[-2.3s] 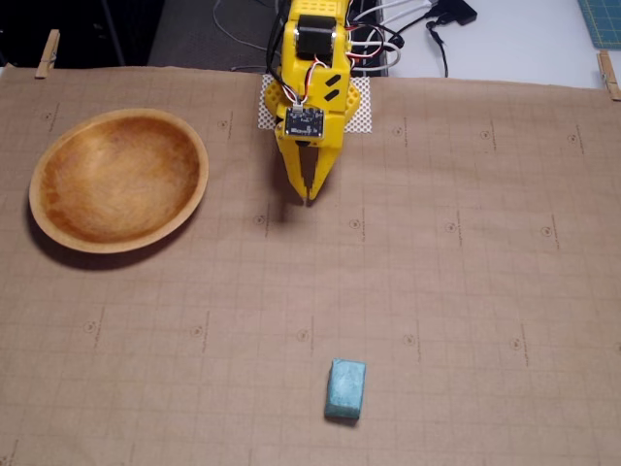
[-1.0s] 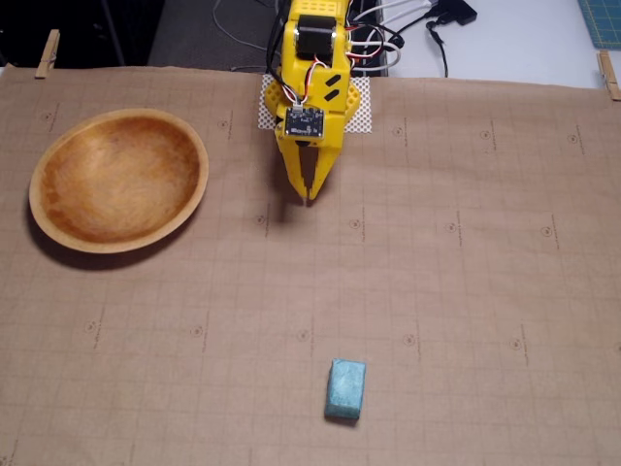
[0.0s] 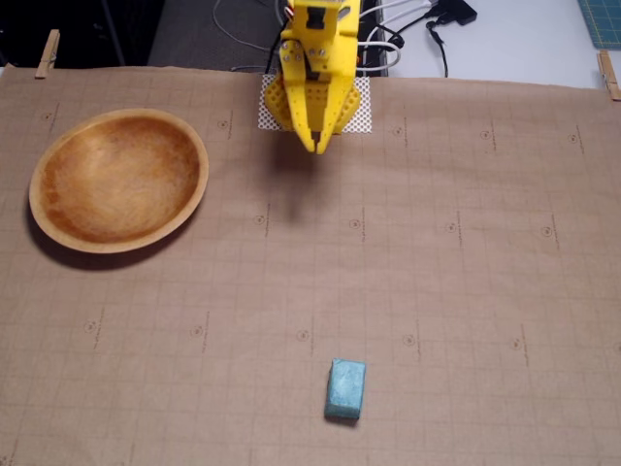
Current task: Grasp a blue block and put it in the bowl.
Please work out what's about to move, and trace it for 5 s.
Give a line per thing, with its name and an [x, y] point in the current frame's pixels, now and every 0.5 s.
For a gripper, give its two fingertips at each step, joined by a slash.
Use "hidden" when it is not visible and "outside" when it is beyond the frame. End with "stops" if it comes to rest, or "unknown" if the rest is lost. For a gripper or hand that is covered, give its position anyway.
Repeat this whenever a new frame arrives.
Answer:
gripper: [317, 155]/[314, 155] [321, 150]/[318, 150] [350, 196]/[346, 196] [362, 227]/[292, 234] [363, 261]/[270, 269] [375, 295]/[285, 306] [382, 329]/[296, 339] [382, 349]/[297, 360] [377, 378]/[291, 387] [379, 392]/[294, 401] [377, 397]/[306, 404]

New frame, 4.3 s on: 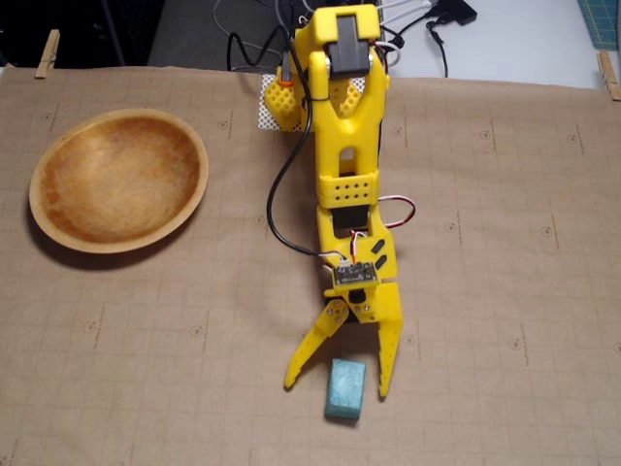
blue block: [345, 389] [348, 389] [351, 389] [363, 390] [360, 379] [335, 316] [310, 252] [275, 200] [233, 155] [180, 119] [151, 116]
gripper: [380, 390]/[295, 399] [379, 392]/[295, 401] [378, 401]/[333, 406] [378, 402]/[352, 404] [375, 391]/[352, 393] [370, 345]/[345, 348] [328, 267]/[300, 269] [301, 217]/[274, 216] [239, 177]/[216, 171] [186, 139]/[168, 128] [152, 128]/[138, 115]

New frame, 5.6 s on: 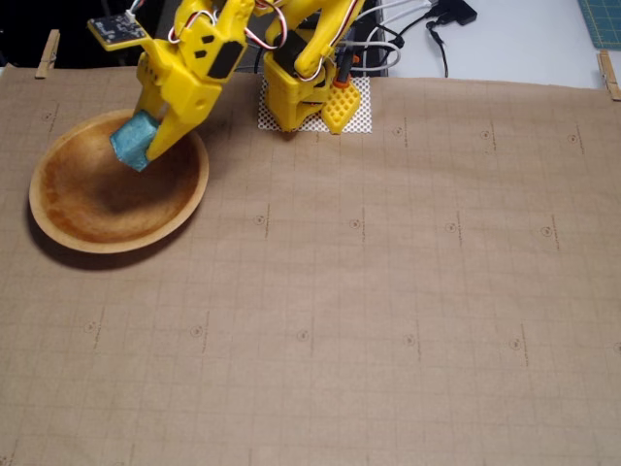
blue block: [136, 141] [124, 152] [113, 163] [110, 176] [110, 189] [130, 191] stops
gripper: [148, 159]/[139, 146] [122, 157]/[115, 142] [121, 177]/[114, 163] [114, 201]/[107, 187] [122, 207]/[113, 187] [122, 205]/[103, 164] [122, 196]/[100, 155] [165, 171]/[127, 134] [277, 169]/[206, 155] [322, 170]/[281, 167] [321, 145]/[321, 145]

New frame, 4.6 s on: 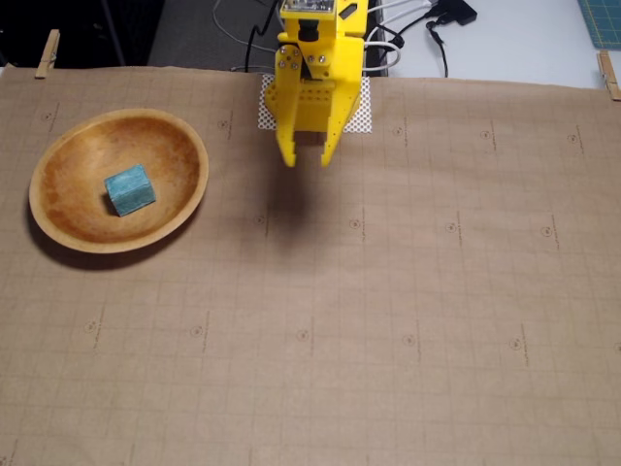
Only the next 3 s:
gripper: [321, 170]/[293, 168] [321, 146]/[321, 146] [317, 182]/[317, 182] [315, 207]/[315, 207] [311, 211]/[311, 211] [312, 199]/[312, 199] [314, 199]/[314, 199]

